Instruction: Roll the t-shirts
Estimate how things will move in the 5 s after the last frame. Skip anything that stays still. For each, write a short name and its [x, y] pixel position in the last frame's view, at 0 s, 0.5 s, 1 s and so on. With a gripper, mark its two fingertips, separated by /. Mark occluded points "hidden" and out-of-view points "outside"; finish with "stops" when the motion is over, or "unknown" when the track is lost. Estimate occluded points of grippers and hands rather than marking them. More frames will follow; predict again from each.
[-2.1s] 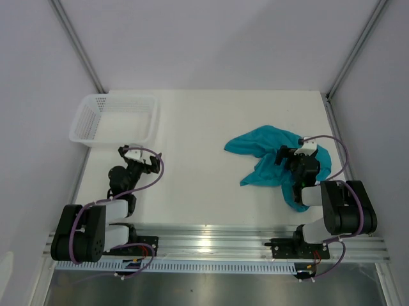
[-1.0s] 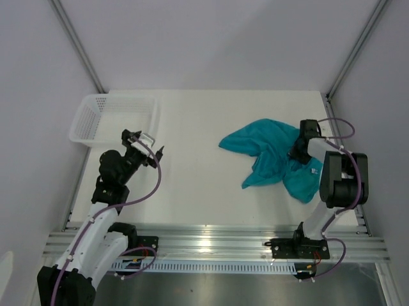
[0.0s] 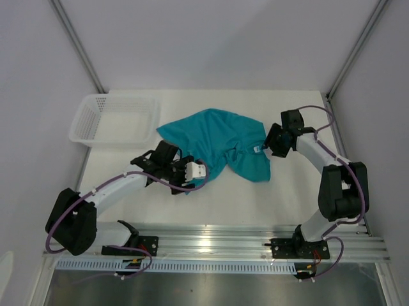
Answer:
teal t-shirt: [217, 142] [216, 142] [215, 142] [219, 143] [223, 145] stops
robot's left gripper: [190, 174]/[190, 191] [192, 179]/[192, 193] [191, 187]/[191, 187] [181, 167]/[181, 167] [170, 148]/[170, 148] [168, 168]/[168, 168] stops
robot's right gripper: [262, 149]/[272, 154] [261, 175]/[268, 179] [263, 175]/[264, 176] [273, 169]/[273, 169] [279, 169]/[279, 169] [269, 188]/[272, 190] [270, 185]/[274, 187] [267, 186]/[270, 187] [266, 191]/[270, 193] [266, 194]/[270, 196] [265, 191]/[268, 193]

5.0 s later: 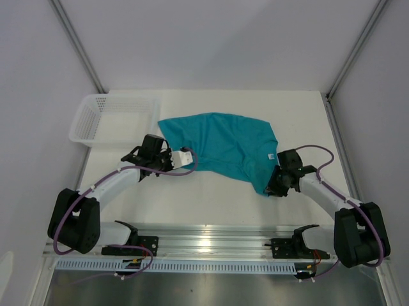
teal t-shirt: [224, 146] [228, 140] [236, 117] [242, 81] [251, 59] [245, 70] [286, 94] [326, 107] [291, 85] [224, 95] [219, 161]
robot's left gripper: [169, 165]/[169, 165] [165, 150]/[165, 150] [164, 95]/[164, 95] [169, 35]/[169, 35] [165, 21]/[165, 21] [163, 39]/[163, 39] [146, 5]/[146, 5] [146, 16]/[146, 16] [180, 59]/[180, 59] [186, 88]/[188, 92] [198, 143]/[200, 147]
robot's right gripper: [265, 191]/[268, 193] [285, 170]/[285, 170] [312, 106]/[312, 106] [323, 35]/[323, 35] [331, 17]/[331, 17] [328, 45]/[328, 45] [358, 13]/[358, 13] [348, 22]/[348, 22] [297, 10]/[297, 10] [272, 21]/[272, 21] [252, 104]/[252, 104]

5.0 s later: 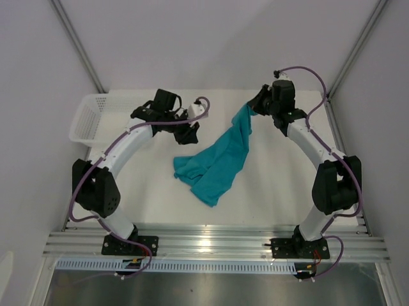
teal t-shirt: [219, 161] [219, 161] [220, 162] [220, 162] [222, 162] [224, 162] [241, 133] [251, 126] [249, 151] [249, 107] [254, 65]
robot's left gripper: [197, 138]/[198, 142] [195, 172]/[199, 178] [195, 184]/[199, 189] [195, 188]/[197, 191] [197, 190]/[200, 194] [198, 194]/[198, 194] [188, 140]/[188, 140] [165, 116]/[165, 116] [180, 143]/[180, 143] [180, 82]/[180, 82] [159, 21]/[159, 21]
robot's right gripper: [249, 102]/[249, 102] [254, 107]/[254, 107] [258, 112]/[258, 112] [259, 113]/[259, 113] [264, 114]/[264, 114] [267, 114]/[267, 114] [308, 87]/[308, 87] [324, 71]/[324, 71] [310, 101]/[310, 101] [312, 44]/[312, 44] [340, 1]/[340, 1]

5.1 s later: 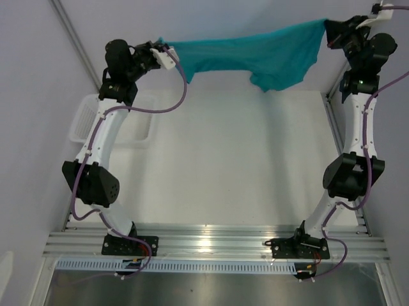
teal t-shirt: [256, 56] [233, 114] [234, 142] [233, 146] [234, 150] stops
robot's left gripper: [162, 42]/[162, 42] [173, 138]/[173, 138] [168, 166]/[168, 166] [165, 175]/[165, 175] [163, 182]/[163, 182] stops
robot's right gripper: [326, 21]/[326, 21] [282, 138]/[282, 138] [286, 169]/[286, 169] [284, 187]/[284, 187] [289, 194]/[295, 197] [290, 169]/[293, 170] [280, 177]/[284, 179] [281, 179]/[287, 180] [282, 180]/[282, 180] stops

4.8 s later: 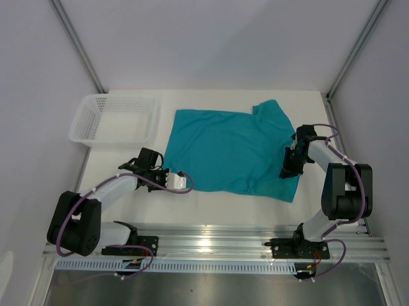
teal t-shirt: [235, 151] [235, 151] [236, 147] [236, 144] [236, 141] [236, 141] [236, 141] [236, 141] [236, 141] [237, 141] [239, 143]
robot's left gripper: [165, 185]/[165, 185] [165, 183]/[165, 183] [168, 169]/[168, 169] [172, 156]/[172, 156] [170, 150]/[170, 150] [169, 148]/[169, 148] [166, 135]/[169, 143] [171, 153]/[170, 165] [171, 157]/[170, 165] [171, 161]/[171, 161] [166, 168]/[166, 168]
robot's right gripper: [280, 176]/[282, 177] [281, 178]/[281, 178] [287, 158]/[287, 158] [289, 141]/[289, 141] [288, 131]/[288, 131] [284, 133]/[284, 133] [283, 133]/[285, 134] [298, 145]/[307, 151] [291, 172]/[298, 178] [297, 176]/[297, 176] [301, 178]/[301, 178]

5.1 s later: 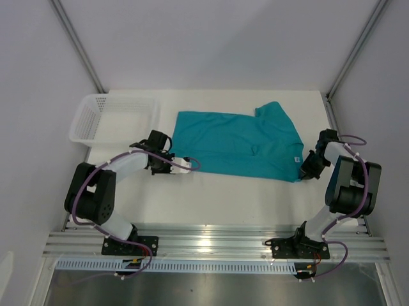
teal t-shirt: [239, 143] [239, 144] [239, 144] [239, 144] [239, 144] [237, 150] [234, 161] [234, 167] [234, 171] stops
robot's left gripper: [165, 170]/[165, 170] [169, 161]/[168, 171] [171, 152]/[169, 162] [169, 161]/[165, 171] [168, 163]/[167, 164] [165, 172]/[165, 172] [159, 187]/[159, 187] [157, 198]/[157, 198] [154, 175]/[154, 187] [162, 132]/[169, 140] [163, 133]/[171, 139]
robot's right gripper: [300, 179]/[300, 179] [301, 179]/[301, 179] [301, 179]/[301, 179] [301, 178]/[301, 178] [302, 178]/[302, 178] [304, 180]/[304, 180] [303, 185]/[303, 185] [302, 197]/[303, 197] [306, 178]/[314, 183] [290, 122]/[298, 126] [265, 119]/[270, 121]

